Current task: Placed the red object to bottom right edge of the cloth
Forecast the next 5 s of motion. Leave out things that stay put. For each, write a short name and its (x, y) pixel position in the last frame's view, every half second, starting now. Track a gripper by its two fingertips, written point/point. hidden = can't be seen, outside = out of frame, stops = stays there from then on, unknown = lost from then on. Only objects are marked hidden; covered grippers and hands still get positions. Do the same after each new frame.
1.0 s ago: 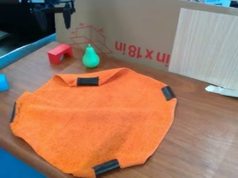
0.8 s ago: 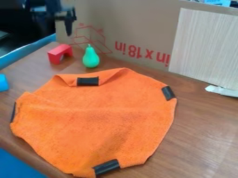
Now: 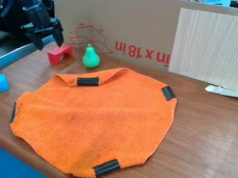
red arch block: (60, 54) (60, 54) (61, 54) (59, 53) (57, 55) (55, 59) (55, 75) (55, 90) (63, 102) (72, 112) (78, 123)
black robot gripper: (41, 50)/(60, 46) (45, 55)/(64, 51) (49, 59)/(68, 55) (51, 57)/(65, 55) (49, 59)/(63, 58) (44, 62)/(60, 63) (43, 77)/(58, 81) (42, 92)/(56, 99) (49, 103)/(63, 111) (59, 113)/(73, 123) (64, 124)/(78, 136)

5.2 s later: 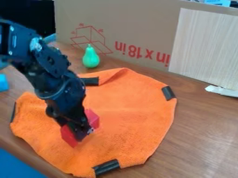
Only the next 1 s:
red arch block: (80, 127) (84, 133) (84, 139)
black robot gripper: (66, 129)/(80, 141) (70, 135)/(85, 147) (66, 135)/(88, 152)

